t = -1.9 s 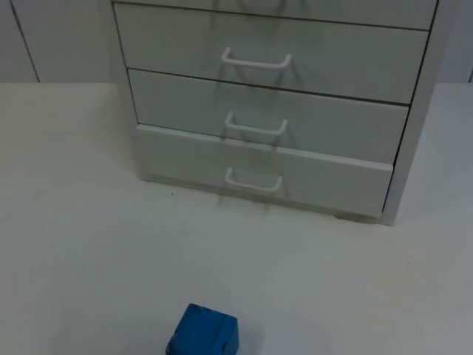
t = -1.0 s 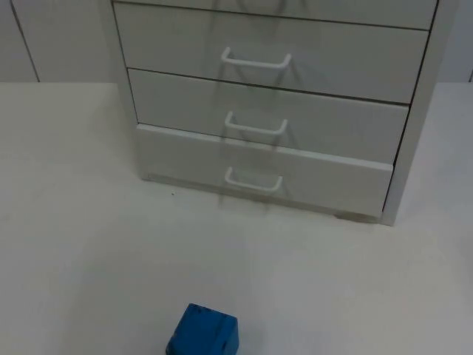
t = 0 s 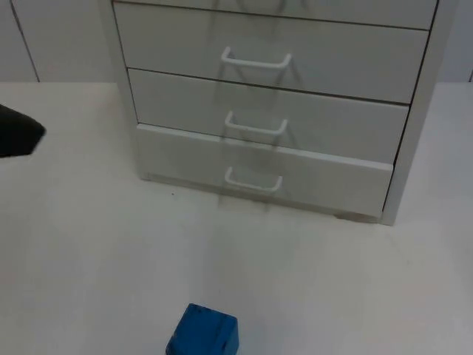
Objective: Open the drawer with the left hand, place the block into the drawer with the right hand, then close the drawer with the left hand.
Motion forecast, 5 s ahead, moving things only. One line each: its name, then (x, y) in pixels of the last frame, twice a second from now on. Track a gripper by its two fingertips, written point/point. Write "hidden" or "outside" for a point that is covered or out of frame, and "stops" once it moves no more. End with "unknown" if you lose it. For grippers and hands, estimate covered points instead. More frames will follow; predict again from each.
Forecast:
robot's left gripper: outside/(15, 131) (106, 91)/(118, 167) (180, 145)/(175, 203) (219, 180)/(205, 234) (242, 213)/(235, 270) (246, 187)/(228, 241) (233, 179)/(214, 225) (253, 185)/(236, 228) (238, 180)/(225, 221) (247, 181)/(234, 220) (243, 190)/(241, 194)

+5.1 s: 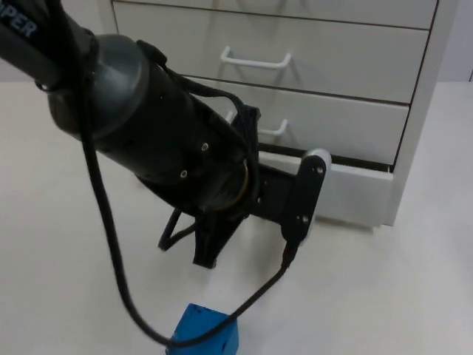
white drawer with handle: (260, 173) (251, 197) (246, 205) (243, 211) stops
robot's left gripper: (242, 194)/(241, 198) (215, 242)/(213, 246) (204, 260)/(201, 265) (203, 269)/(199, 276) (201, 243)/(174, 285) (188, 219)/(176, 271) (115, 175)/(149, 209) outside/(23, 106) outside outside outside

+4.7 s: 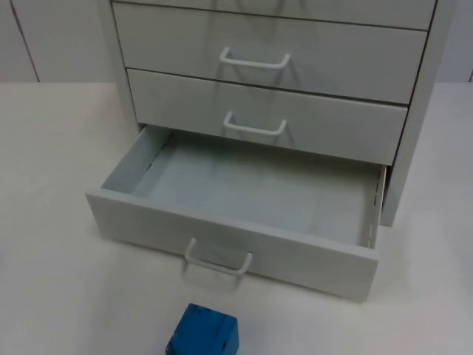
blue block: (202, 337) (202, 337) (202, 337) (202, 337) (202, 337) hidden hidden (196, 341) (191, 268) (224, 201) (285, 169)
robot's right gripper: outside outside outside (291, 303)/(342, 220) outside/(233, 283) outside/(227, 313) outside/(220, 296) outside/(225, 322) (175, 322)/(204, 277) (243, 193)/(273, 155) (288, 188)/(310, 153)

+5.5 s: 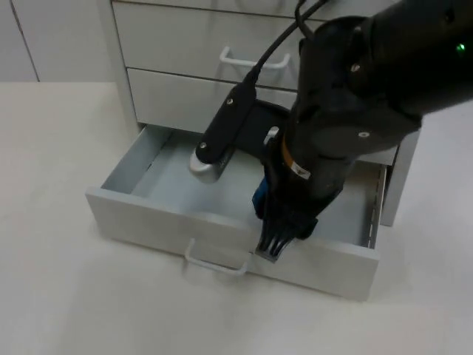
blue block: (279, 202) (279, 206) (285, 217) stops
robot's left gripper: outside outside outside outside outside outside outside outside outside outside (5, 140)/(5, 140)
robot's right gripper: (282, 220)/(300, 185) (276, 220)/(295, 185) (274, 165)/(313, 126) (391, 166)/(440, 124) (433, 202)/outside outside outside outside outside outside outside

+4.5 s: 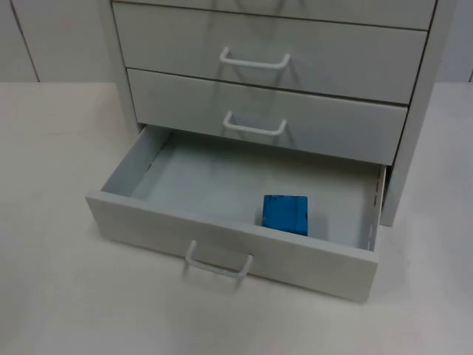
blue block: (285, 217) (285, 217) (285, 217) (285, 217) (285, 217) (285, 217) (288, 208) (296, 187) hidden hidden hidden
white drawer with handle: (243, 212) (243, 212) (243, 212) (243, 212) (243, 212) (243, 212) (246, 206) (252, 192) (258, 175) (261, 169) (261, 169)
robot's left gripper: outside (5, 140)/(5, 140) (106, 166)/(106, 166) (147, 212)/(147, 212) (172, 246)/(172, 246) (203, 249)/(203, 249) (214, 251)/(214, 251) (237, 211)/(237, 211) (231, 184)/(231, 184) (225, 164)/(225, 164) (200, 166)/(200, 166)

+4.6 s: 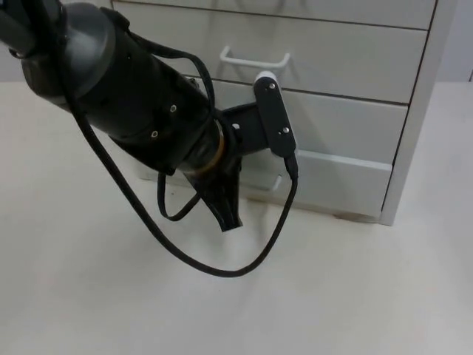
robot's left gripper: (225, 164)/(225, 164) (195, 178)/(195, 178) (136, 190)/(136, 190) (2, 174)/(2, 174) outside outside outside stops

